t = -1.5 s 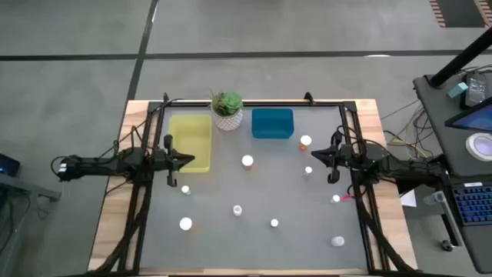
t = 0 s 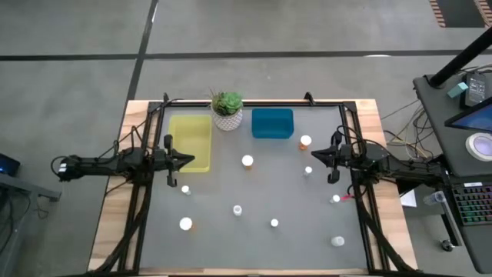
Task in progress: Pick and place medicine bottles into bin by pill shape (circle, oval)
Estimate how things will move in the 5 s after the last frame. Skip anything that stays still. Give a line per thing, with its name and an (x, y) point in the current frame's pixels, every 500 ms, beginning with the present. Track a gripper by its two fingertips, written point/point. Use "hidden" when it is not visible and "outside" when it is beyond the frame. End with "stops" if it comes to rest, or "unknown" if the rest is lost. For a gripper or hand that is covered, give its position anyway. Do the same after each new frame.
robot's left gripper: (196, 160)/(196, 160) (196, 160)/(196, 160) (196, 160)/(196, 160) (196, 161)/(196, 161) (189, 153)/(189, 153) (184, 138)/(184, 138) (193, 141)/(193, 141) (204, 148)/(205, 148) (203, 188)/(203, 188) (185, 193)/(185, 193) (181, 188)/(185, 190)
robot's right gripper: (309, 155)/(309, 155) (309, 155)/(309, 155) (309, 155)/(309, 155) (309, 156)/(309, 156) (310, 151)/(310, 151) (317, 137)/(317, 137) (312, 135)/(312, 135) stops

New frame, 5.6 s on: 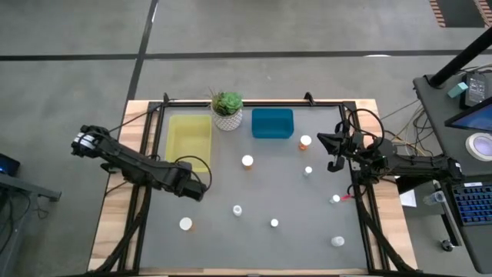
robot's left gripper: (180, 188)/(189, 190) (182, 187)/(191, 190) (183, 188)/(190, 189) (186, 189)/(190, 190) (203, 167)/(207, 169) (190, 130)/(194, 132) (180, 121)/(184, 123) (180, 122)/(184, 123) (178, 122)/(182, 123) stops

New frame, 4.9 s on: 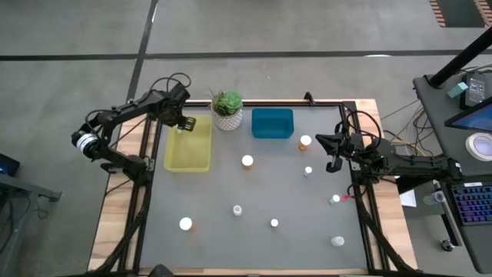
robot's left gripper: (175, 125)/(181, 126) (176, 119)/(182, 121) (194, 122)/(200, 125) (216, 144)/(219, 151) (214, 145)/(215, 153) (207, 144)/(208, 153) (208, 145)/(209, 154) (205, 144)/(206, 152) (199, 143)/(200, 151) stops
robot's right gripper: (308, 139)/(308, 139) (308, 138)/(308, 138) (308, 139)/(308, 139) (305, 142)/(305, 142) (297, 138)/(297, 138) (275, 135)/(275, 135) (251, 144)/(251, 144) (244, 155)/(244, 155) (244, 158)/(244, 156) (247, 165)/(250, 153) (245, 167)/(249, 152)

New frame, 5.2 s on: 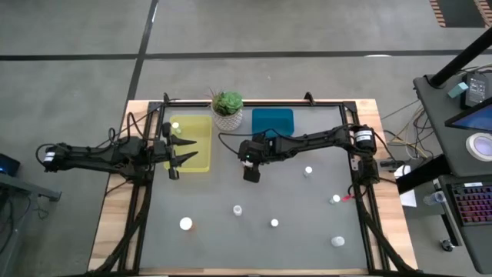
amber pill bottle with white cap: (248, 162) (248, 162) (248, 162) (252, 139) (256, 128) (260, 120) (262, 116) (262, 117) (262, 117) (262, 118) hidden
robot's right gripper: (245, 167)/(248, 152) (246, 167)/(249, 155) (246, 165)/(248, 157) (248, 145)/(252, 137) (258, 119)/(264, 113) (259, 116)/(265, 111) (259, 117)/(266, 112) (260, 117)/(266, 113) (260, 118)/(267, 113) (259, 119)/(269, 112) (256, 132)/(264, 123)

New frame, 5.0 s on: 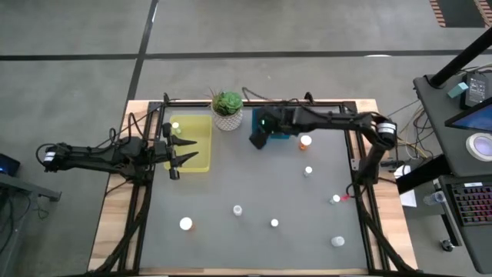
robot's left gripper: (198, 144)/(199, 152) (198, 144)/(199, 152) (201, 146)/(202, 153) (211, 154)/(212, 160) (222, 155)/(222, 161) (231, 155)/(232, 161) stops
robot's right gripper: (256, 132)/(264, 123) (255, 168)/(260, 156) (260, 185)/(262, 172) (270, 179)/(271, 167) (280, 175)/(282, 163) (295, 167)/(300, 158) (311, 168)/(319, 162) (307, 172)/(315, 166) (304, 174)/(312, 168) stops

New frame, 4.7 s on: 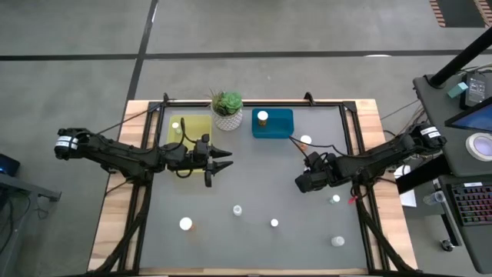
robot's left gripper: (232, 154)/(233, 161) (232, 155)/(233, 162) (232, 155)/(232, 162) (229, 158)/(230, 165) (225, 158)/(226, 165) (224, 155)/(226, 167) (228, 156)/(229, 167) (228, 160)/(229, 163) (230, 162)/(231, 166) stops
robot's right gripper: (305, 172)/(308, 170) (301, 171)/(304, 168) (277, 166)/(280, 162) (251, 161)/(252, 156) (233, 163)/(234, 158) (229, 162)/(230, 156) (228, 162)/(229, 156) (228, 162)/(229, 156) (233, 166)/(235, 153) (234, 175)/(235, 162) (230, 172)/(232, 160)

